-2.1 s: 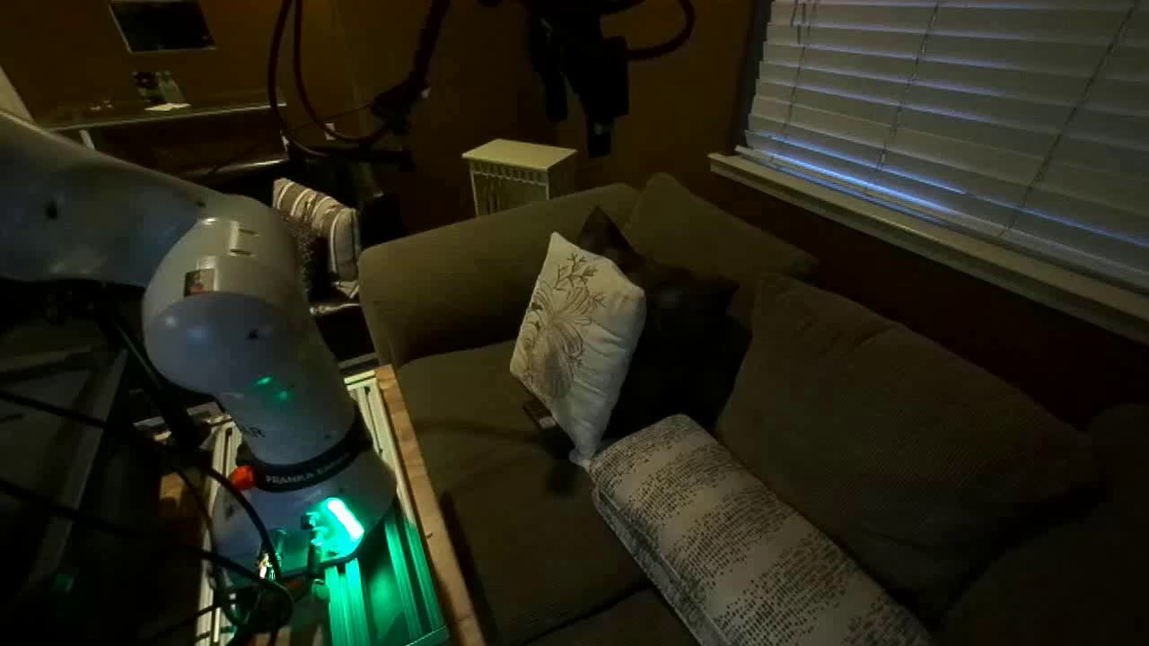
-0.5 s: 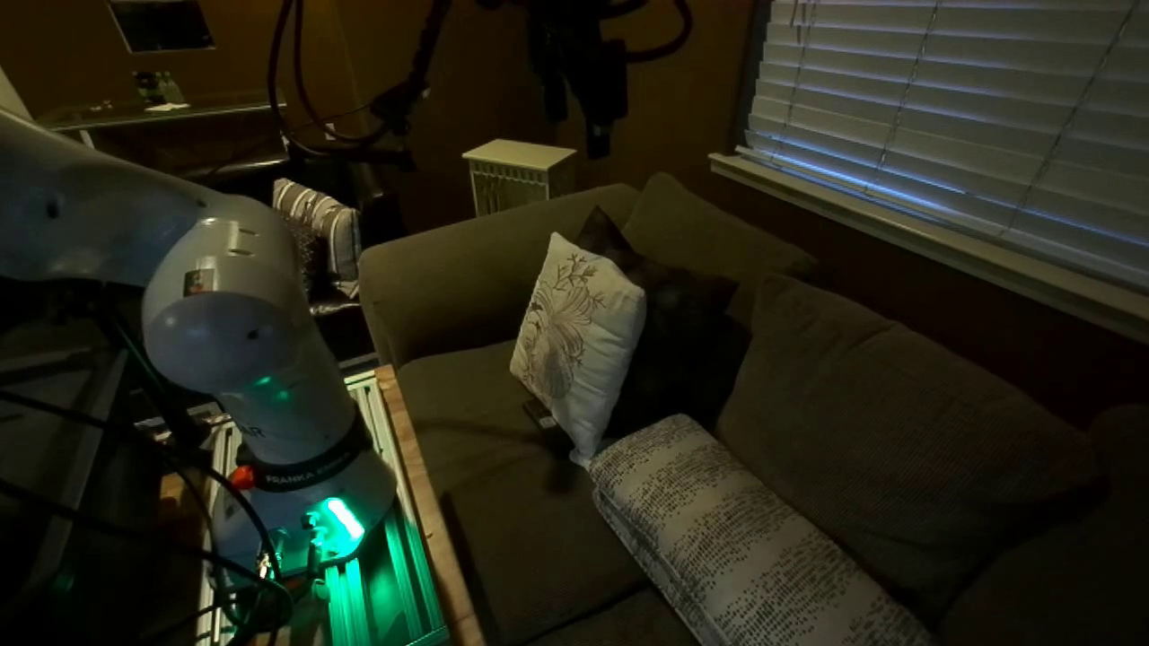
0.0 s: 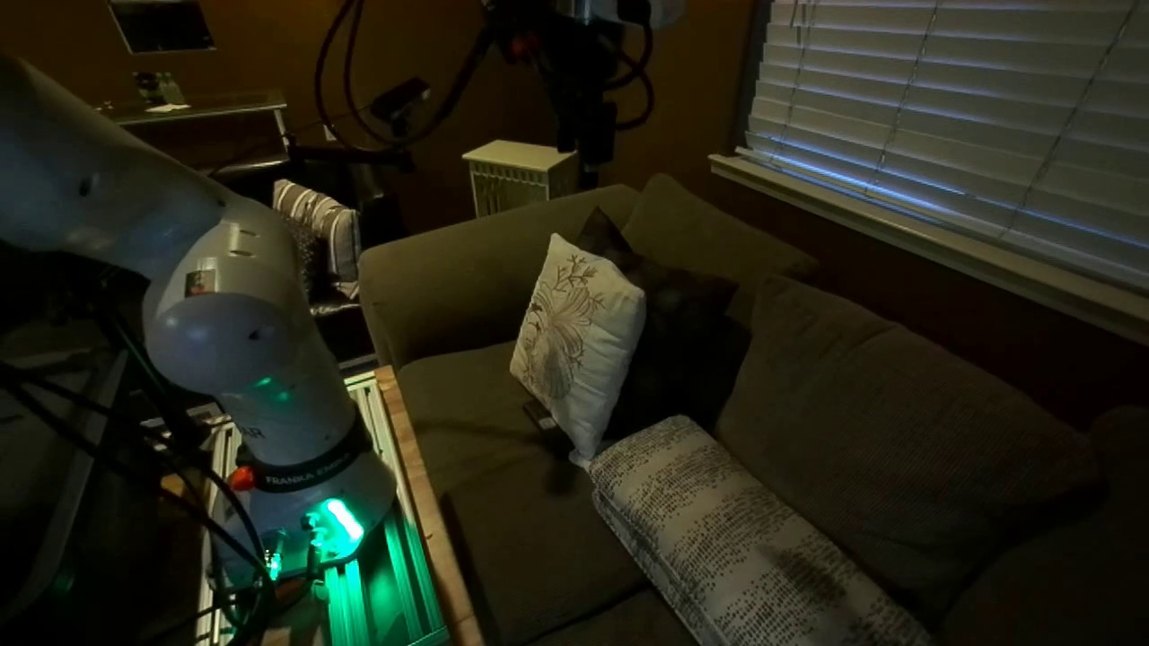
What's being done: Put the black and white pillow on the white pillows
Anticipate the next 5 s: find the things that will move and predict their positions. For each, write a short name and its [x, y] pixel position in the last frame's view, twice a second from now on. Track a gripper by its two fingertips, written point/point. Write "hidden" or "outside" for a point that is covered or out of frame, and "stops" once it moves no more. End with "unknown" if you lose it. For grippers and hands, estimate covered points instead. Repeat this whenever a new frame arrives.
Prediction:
gripper: [589, 187]/[570, 155] [585, 208]/[573, 187] [607, 221]/[593, 204] [605, 221]/[590, 204] [578, 233]/[567, 217] [587, 251]/[581, 232] [599, 261]/[594, 241] [605, 260]/[603, 240] [605, 260]/[603, 241] [602, 261]/[605, 242] [608, 268]/[610, 249]

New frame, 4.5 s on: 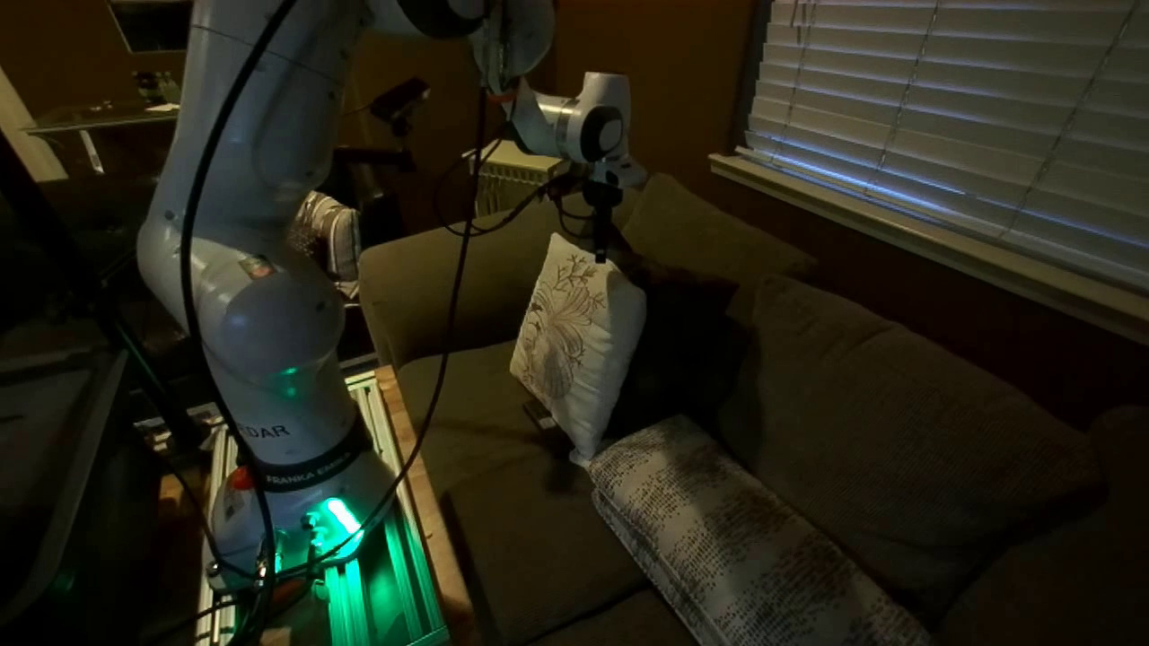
gripper: [602, 261]/[605, 242] [608, 268]/[611, 249] [610, 267]/[615, 247] [610, 271]/[617, 251] [612, 276]/[620, 256] [612, 279]/[621, 261] [616, 277]/[619, 269] [618, 273]/[618, 272] [616, 271]/[616, 270] stops

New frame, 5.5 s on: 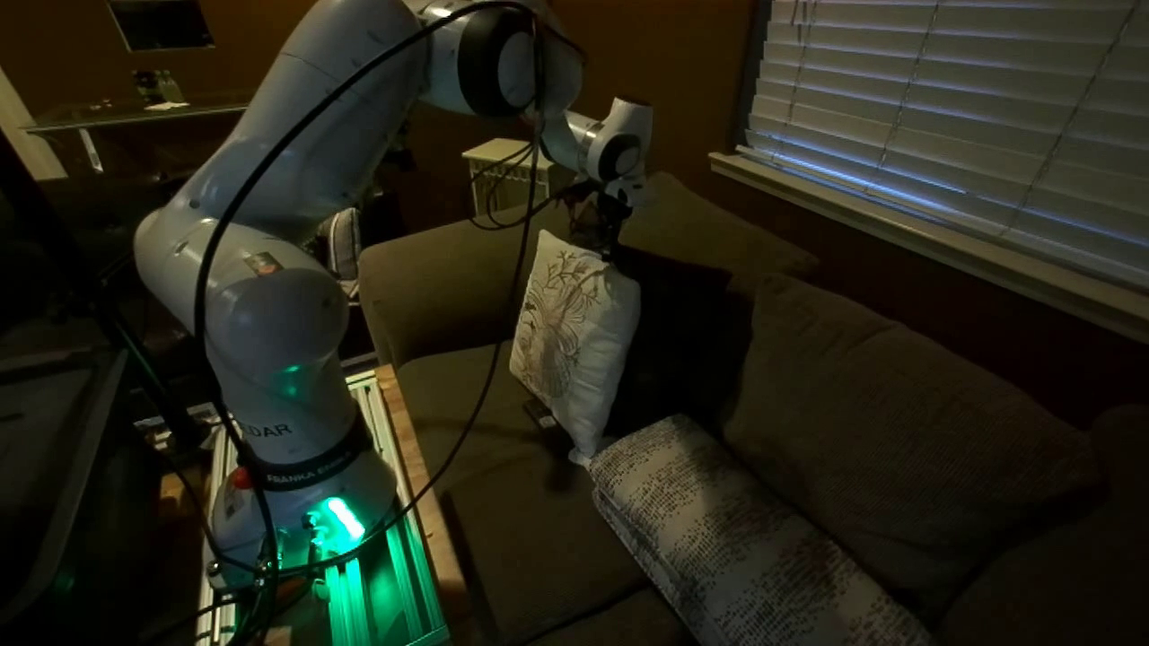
white pillow with seashell print: [574, 337] [572, 331] [570, 324] [566, 316] [565, 308] [563, 301] [561, 299] [559, 307] [557, 317] [557, 316] [565, 312]
black pillow: [641, 321] [637, 312] [633, 303] [632, 292] [634, 281] [634, 271] [633, 266] [630, 276] [629, 288] [630, 287] [645, 278]
gripper: [607, 261]/[608, 260] [601, 252]/[602, 251] [596, 241]/[597, 240] [593, 230]/[593, 229] [595, 215]/[596, 214] [592, 202]/[593, 201] [588, 196]/[589, 195] [588, 197]/[588, 196] [586, 224]/[587, 223] [584, 219]/[585, 218] [591, 199]/[592, 199]

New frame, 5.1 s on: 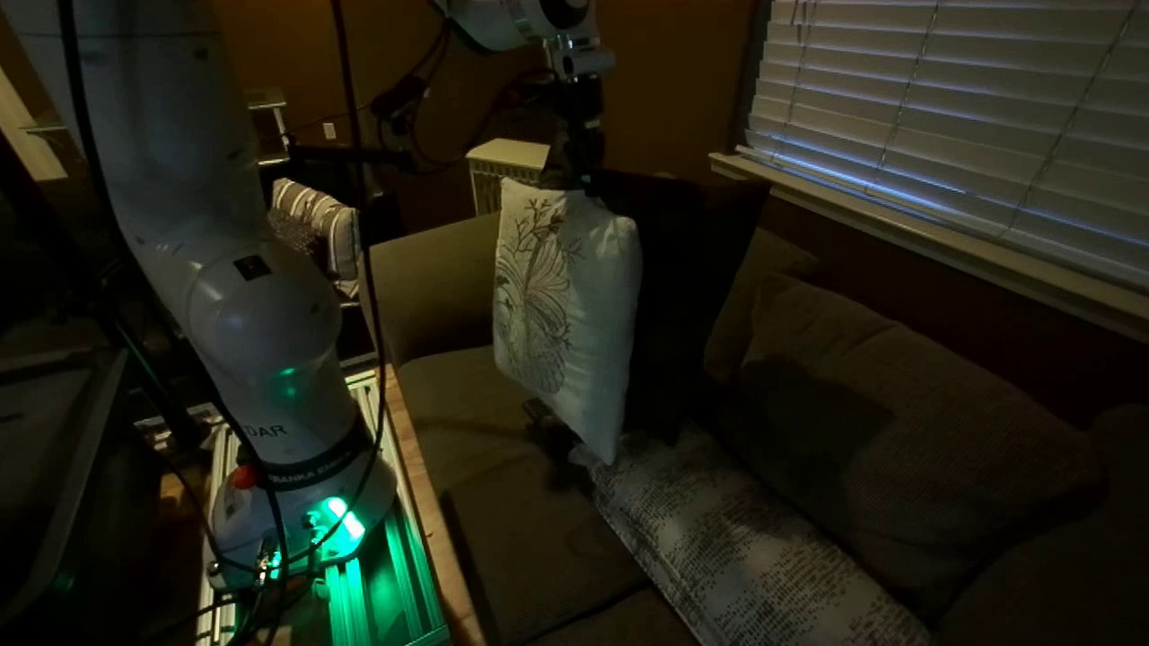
white pillow with seashell print: [567, 310] [586, 303] [598, 305] [608, 313] [603, 318] [601, 347] [623, 365] [666, 374] [710, 382] [743, 392] [770, 403]
black pillow: [650, 275] [677, 269] [700, 272] [723, 277] [721, 286] [719, 321] [744, 341] [791, 347] [839, 353] [873, 364] [897, 378]
gripper: [596, 195]/[597, 194] [616, 181]/[617, 181] [634, 171]/[635, 170] [650, 163]/[652, 162] [648, 165]/[649, 165] [641, 216]/[642, 215] [665, 222]/[666, 221] [704, 223]/[706, 222] [750, 225]/[751, 224] [797, 239]/[797, 238] [818, 252]/[818, 251]

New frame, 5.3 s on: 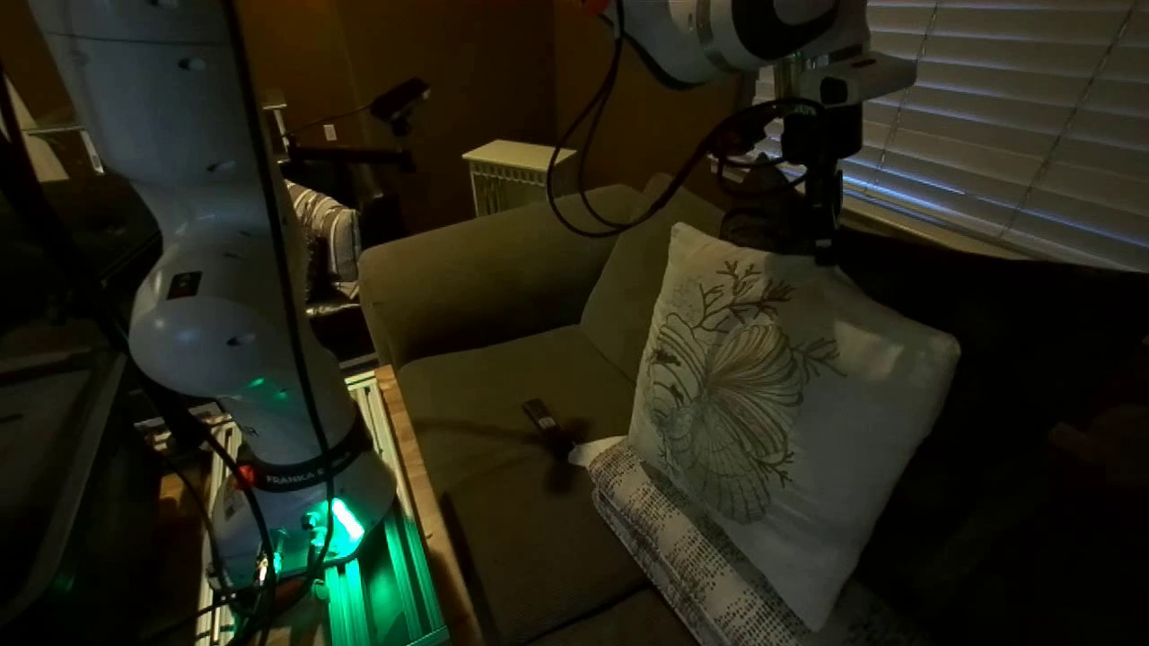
white pillow with seashell print: [785, 409] [790, 419] [797, 428] [805, 434] stops
black pillow: [910, 386] [918, 399] [927, 412] [934, 419] [938, 422] stops
gripper: [830, 262]/[830, 261] [841, 278]/[841, 277] [848, 295]/[848, 294] [865, 306]/[865, 305] [874, 312]/[874, 311] [879, 312]/[879, 310] [875, 310]/[875, 309] [892, 305]/[890, 298] [915, 276]/[908, 255] [907, 221]/[877, 205] [873, 153]/[826, 148]

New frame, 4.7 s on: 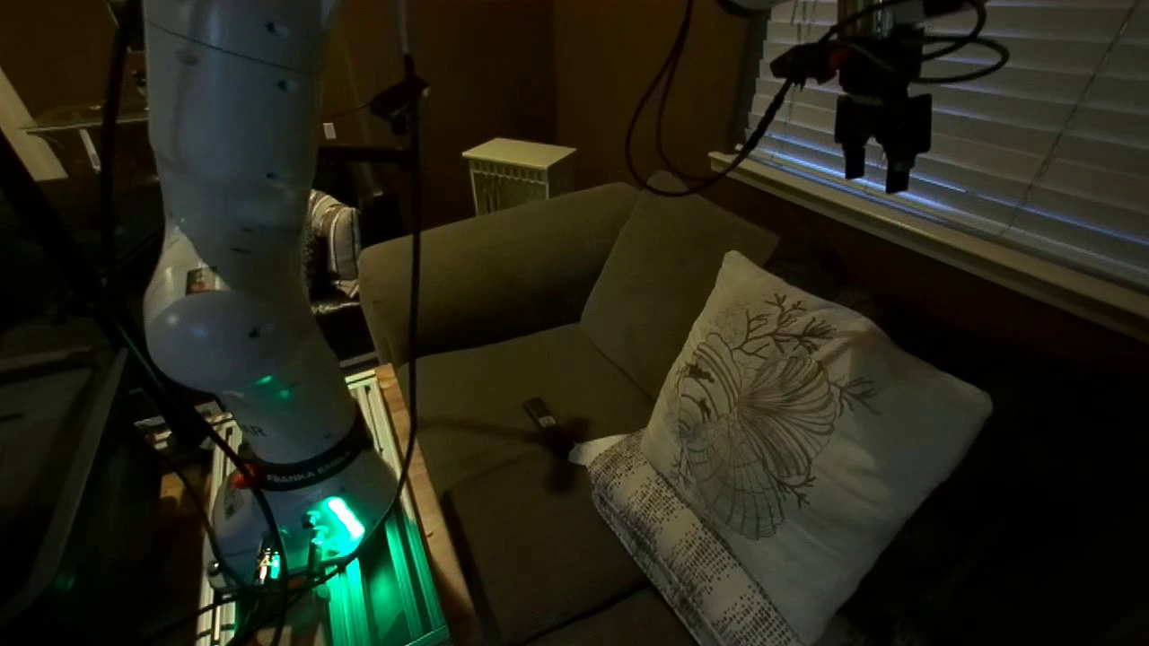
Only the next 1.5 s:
gripper: [898, 193]/[859, 181] [854, 148]/[807, 145] [807, 160]/[769, 152] [779, 176]/[747, 163]

